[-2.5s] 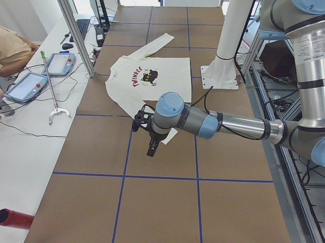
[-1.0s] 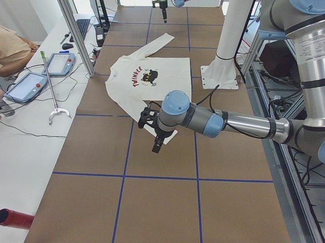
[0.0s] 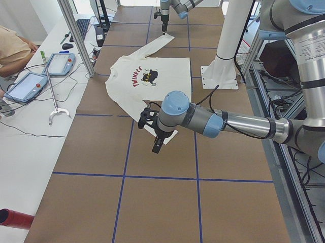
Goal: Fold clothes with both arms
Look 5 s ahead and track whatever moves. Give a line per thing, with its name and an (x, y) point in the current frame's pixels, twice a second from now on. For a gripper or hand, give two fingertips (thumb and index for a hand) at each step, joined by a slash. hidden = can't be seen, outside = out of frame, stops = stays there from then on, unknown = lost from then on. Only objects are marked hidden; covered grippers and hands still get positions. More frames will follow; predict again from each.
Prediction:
robot's left gripper: (155, 150)/(161, 133) (155, 150)/(161, 133) (155, 150)/(162, 134) (155, 150)/(162, 134) (156, 149)/(162, 133) (156, 149)/(162, 133) (157, 148)/(162, 131) (156, 146)/(157, 131) (159, 147)/(158, 135) (163, 145)/(162, 135) (165, 144)/(164, 137)
robot's right gripper: (164, 35)/(165, 32) (165, 35)/(166, 33) (166, 33)/(166, 33) (162, 36)/(162, 35) (152, 51)/(153, 51) (152, 79)/(152, 79) (149, 89)/(152, 88) (148, 75)/(154, 73) (149, 57)/(154, 56) (150, 54)/(155, 53) (151, 55)/(156, 54)

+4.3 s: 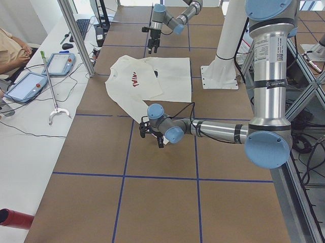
robot's left gripper: (161, 146)/(161, 134) (164, 145)/(163, 136) (165, 144)/(164, 138) (165, 137)/(165, 136) (160, 89)/(159, 89) (146, 57)/(146, 57) (150, 51)/(150, 51) (154, 57)/(153, 47) (152, 71)/(151, 59) (152, 75)/(150, 63) (152, 75)/(150, 63)
robot's right gripper: (150, 54)/(155, 53) (151, 54)/(155, 54) (151, 54)/(156, 54) (150, 54)/(155, 53) (147, 42)/(153, 42) (153, 27)/(156, 26) (155, 24)/(158, 24) (157, 31)/(161, 30) (173, 52)/(177, 50) (186, 60)/(189, 58) (188, 60)/(190, 58)

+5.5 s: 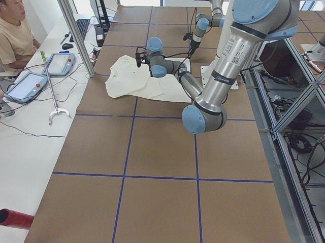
cream long-sleeve shirt: (147, 79) (147, 79) (147, 79) (147, 79) (147, 79) (147, 79) (148, 79) (154, 77) (160, 75) (157, 76) (151, 77)
bystander's hand: outside outside outside outside outside outside outside outside (34, 17)/(37, 18) (31, 13)/(31, 9) (29, 12)/(26, 6)
robot's left gripper: (151, 75)/(149, 64) (156, 80)/(153, 69) (181, 99)/(176, 90) (190, 105)/(185, 97) (191, 105)/(187, 99) (193, 104)/(190, 99) (191, 102)/(191, 102) (191, 98)/(191, 98) (203, 83)/(203, 82) (190, 74)/(190, 74) (157, 80)/(157, 80)
robot's right gripper: (189, 59)/(189, 59) (188, 58)/(188, 58) (189, 57)/(189, 57) (189, 57)/(189, 57) (189, 57)/(189, 57) (189, 57)/(189, 57) (189, 57)/(189, 57) (189, 56)/(189, 56) (196, 48)/(196, 48) (188, 41)/(188, 41) (164, 47)/(164, 47)

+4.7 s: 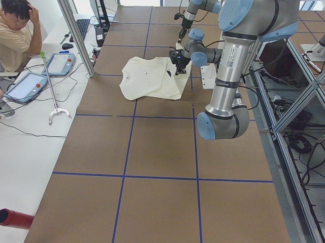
cream long-sleeve shirt: (155, 76) (149, 77) (146, 78) (143, 79) (142, 79) (142, 79) (142, 79) (142, 79) (142, 79) (144, 77) (148, 74)
robot's left gripper: (176, 75)/(176, 75) (150, 83)/(150, 83) (135, 92)/(135, 92) (127, 100)/(127, 100) (126, 98)/(126, 95) (134, 95)/(133, 86) (135, 95)/(135, 87) (131, 95)/(131, 87) (128, 95)/(128, 86) (128, 96)/(128, 88) (129, 94)/(129, 86)
robot's right gripper: (179, 43)/(179, 43) (157, 48)/(157, 48) (143, 54)/(143, 54) (136, 56)/(136, 56) (135, 57)/(135, 57) (143, 51)/(146, 49) (156, 53)/(161, 51) (159, 56)/(164, 54) (160, 58)/(164, 56) (160, 59)/(162, 58) (170, 51)/(170, 51)

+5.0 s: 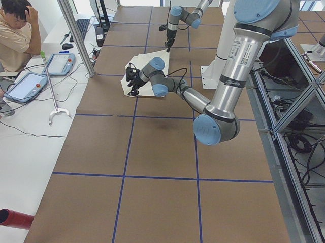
cream long-sleeve shirt: (146, 74) (164, 69) (175, 66) (175, 66) (175, 66) (173, 67) (170, 68) (161, 71) (154, 73) stops
bystander's hand: (28, 12)/(26, 6) (30, 11)/(32, 9) (33, 12)/(36, 12) (35, 16)/(39, 18) (37, 20)/(42, 23) (32, 17)/(34, 17) (26, 12)/(25, 10) (26, 12)/(27, 10) (28, 18)/(32, 18) (30, 27)/(35, 29) outside
robot's left gripper: (129, 95)/(129, 86) (144, 83)/(144, 75) (162, 80)/(160, 71) (169, 84)/(166, 77) (170, 87)/(167, 80) (171, 88)/(169, 84) (166, 85)/(166, 85) (139, 82)/(139, 81) (124, 78)/(124, 77) (132, 75)/(130, 68) (133, 76)/(132, 69)
robot's right gripper: (168, 52)/(168, 52) (200, 48)/(200, 48) (196, 48)/(198, 45) (176, 44)/(181, 42) (174, 45)/(178, 43) (173, 46)/(178, 43) (173, 46)/(177, 44) (172, 46)/(177, 44) (172, 47)/(177, 45) (178, 57)/(183, 55) (178, 64)/(182, 61)

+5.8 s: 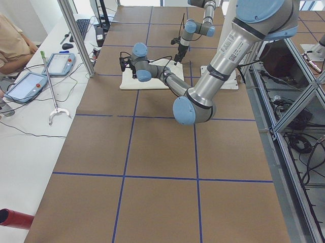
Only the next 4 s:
robot's left gripper: (134, 78)/(132, 70) (134, 78)/(132, 70) (134, 78)/(132, 71) (134, 78)/(133, 70) (149, 80)/(146, 73) (176, 86)/(172, 80) (186, 87)/(182, 81) (186, 89)/(183, 84) (185, 85)/(185, 85)
robot's right gripper: (175, 65)/(179, 62) (176, 66)/(180, 63) (178, 66)/(180, 64) (179, 65)/(179, 65) (180, 62)/(180, 62) stops

